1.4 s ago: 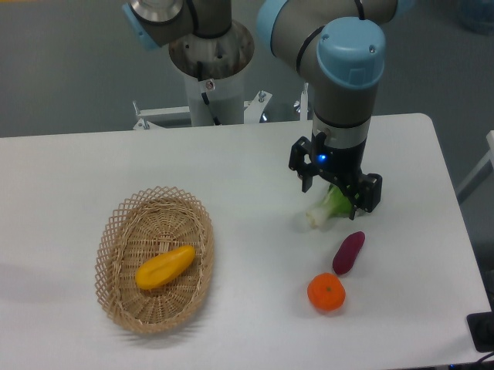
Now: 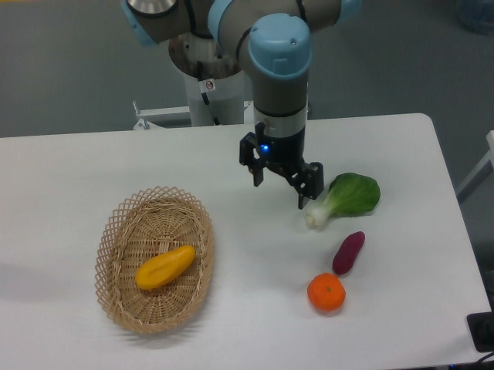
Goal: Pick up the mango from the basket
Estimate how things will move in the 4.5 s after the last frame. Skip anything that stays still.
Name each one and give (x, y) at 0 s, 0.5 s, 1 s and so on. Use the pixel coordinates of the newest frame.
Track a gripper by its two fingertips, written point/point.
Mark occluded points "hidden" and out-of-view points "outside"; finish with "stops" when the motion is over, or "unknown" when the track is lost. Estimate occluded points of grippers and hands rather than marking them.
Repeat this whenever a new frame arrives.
yellow mango: (165, 267) (165, 267) (165, 267) (165, 267) (165, 267) (165, 267) (164, 271) (161, 274) (188, 275) (272, 254)
gripper: (301, 204)/(260, 184) (264, 216)/(225, 196) (222, 247)/(184, 230) (198, 260)/(167, 236) (192, 267)/(163, 242) (187, 274)/(158, 250) (181, 270)/(165, 257) (180, 270)/(164, 257) (208, 269)/(188, 258) (292, 252)/(269, 240)

